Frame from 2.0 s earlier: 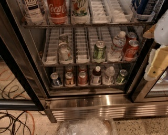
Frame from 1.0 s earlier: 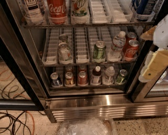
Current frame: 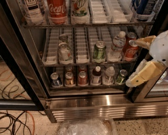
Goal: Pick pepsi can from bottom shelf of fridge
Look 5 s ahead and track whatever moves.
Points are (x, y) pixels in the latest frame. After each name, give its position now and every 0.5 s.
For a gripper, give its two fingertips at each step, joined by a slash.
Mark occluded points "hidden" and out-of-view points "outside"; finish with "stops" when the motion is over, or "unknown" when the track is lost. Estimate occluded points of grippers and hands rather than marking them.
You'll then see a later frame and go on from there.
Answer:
robot gripper: (135, 42)/(127, 84) (130, 44)/(118, 84) (126, 45)/(110, 84) (126, 45)/(110, 84) (124, 46)/(105, 83) (121, 50)/(98, 84) (115, 54)/(91, 86) (110, 59)/(87, 90) (106, 63)/(83, 92) (102, 67)/(80, 94) (100, 70)/(77, 96)

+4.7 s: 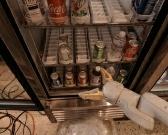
robot gripper: (101, 68)/(79, 95) (99, 71)/(77, 97) (97, 74)/(75, 99) (95, 77)/(72, 102) (93, 80)/(71, 103) (91, 84)/(69, 106) (89, 85)/(68, 107) (87, 86)/(67, 108) (83, 89)/(63, 112) (80, 90)/(60, 113) (77, 91)/(57, 114)

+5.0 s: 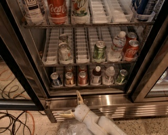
robot gripper: (77, 91)/(57, 114) (75, 89)/(55, 112) (72, 87)/(52, 110) (72, 85)/(51, 107) (69, 85)/(52, 103) (65, 87)/(54, 98) (64, 88)/(55, 96) (64, 86)/(54, 96) (66, 84)/(52, 97) (65, 84)/(52, 95) (65, 83)/(53, 93)

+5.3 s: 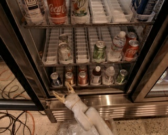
robot gripper: (66, 82)/(53, 91) (64, 78)/(51, 87) (62, 77)/(51, 85) (62, 76)/(49, 85) (61, 76)/(47, 84) (61, 76)/(47, 84) (61, 75)/(47, 83) (60, 75)/(49, 81) stops

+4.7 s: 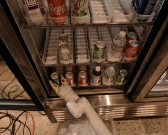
blue pepsi can: (56, 79) (56, 79) (55, 78) (54, 76) (54, 75) (55, 76) (56, 81) (57, 86) (60, 90) (64, 94) (70, 98)
robot gripper: (61, 75)/(50, 80) (61, 74)/(50, 80) (60, 73)/(49, 79) (59, 71)/(48, 78) (58, 69)/(47, 76) (60, 71)/(49, 78) (60, 75)/(50, 83) (60, 80)/(50, 89) (63, 84)/(53, 94) (67, 87)/(58, 98) (73, 90)/(64, 102)

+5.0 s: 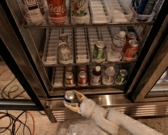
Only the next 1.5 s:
blue pepsi can: (70, 98) (73, 102) (76, 106) (78, 109)
robot gripper: (73, 90)/(64, 102) (76, 94)/(67, 107) (79, 98)/(69, 112) (81, 101)/(71, 115)

